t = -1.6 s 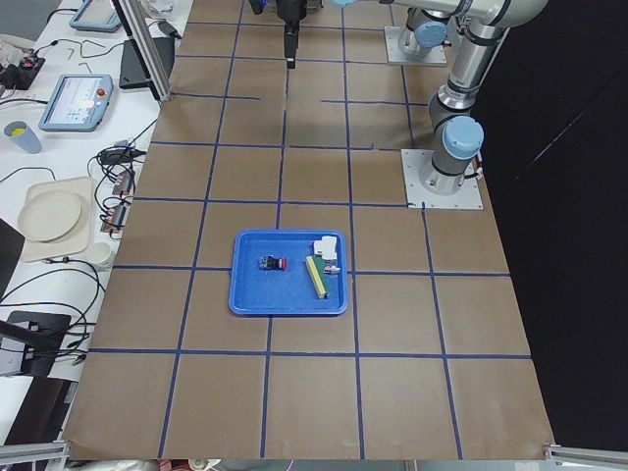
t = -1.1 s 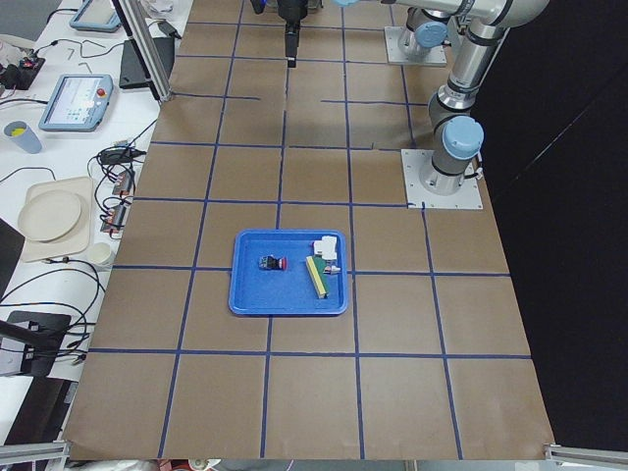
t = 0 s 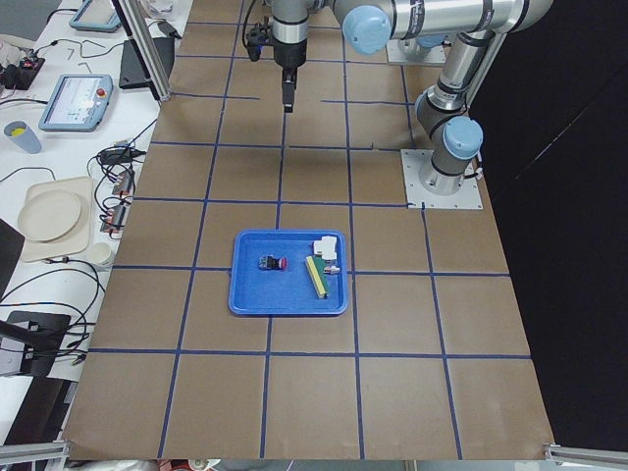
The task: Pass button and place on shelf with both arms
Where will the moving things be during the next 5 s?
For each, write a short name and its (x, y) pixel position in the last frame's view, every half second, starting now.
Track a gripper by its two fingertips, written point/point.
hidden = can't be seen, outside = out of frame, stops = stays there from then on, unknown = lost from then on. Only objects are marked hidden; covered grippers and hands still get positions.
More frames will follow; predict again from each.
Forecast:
red and black push button: (273, 263) (273, 263) (273, 263) (273, 263) (273, 263) (273, 263) (273, 263) (273, 263) (273, 262) (274, 251) (273, 212)
robot's left gripper: (290, 109)/(291, 88) (278, 182)/(284, 157) (267, 256)/(276, 228) (264, 272)/(276, 247) (267, 273)/(279, 250) (272, 274)/(280, 252) (276, 277)/(281, 253) (277, 275)/(281, 254) (278, 272)/(281, 258) (280, 265)/(282, 256) (279, 242)/(282, 233)

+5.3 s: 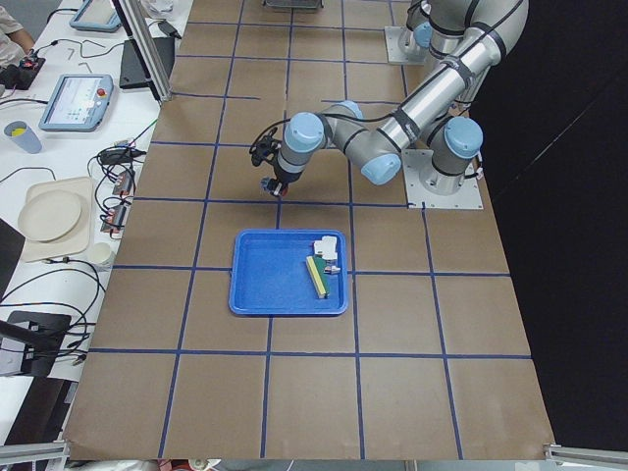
red and black push button: (273, 185) (284, 121) (291, 76) (297, 48) (304, 25) (308, 15) stops
robot's left gripper: (277, 201)/(281, 193) (283, 127)/(290, 121) (289, 82)/(297, 79) (290, 56)/(299, 54) (298, 35)/(306, 34) (305, 20)/(314, 21) stops
robot's right gripper: outside outside outside outside (287, 5)/(311, 9) (285, 7)/(309, 11) (287, 6)/(312, 9) (291, 6)/(315, 9) (293, 8)/(317, 10) (297, 9)/(313, 11) (301, 8)/(313, 10)

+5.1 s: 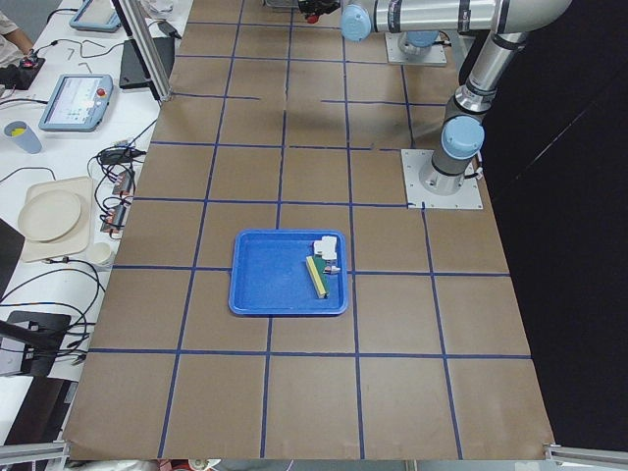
robot's left gripper: (306, 19)/(315, 19) (306, 18)/(316, 19) (298, 19)/(323, 19) (275, 43)/(298, 36) (264, 80)/(281, 64) (263, 96)/(274, 77) (286, 79)/(294, 60) (296, 84)/(300, 66) (293, 82)/(294, 61) (292, 88)/(290, 67) (292, 82)/(291, 62)
robot's right gripper: (301, 8)/(313, 9) (301, 8)/(312, 9) (301, 8)/(312, 9) (297, 1)/(308, 3) outside outside outside outside outside outside outside

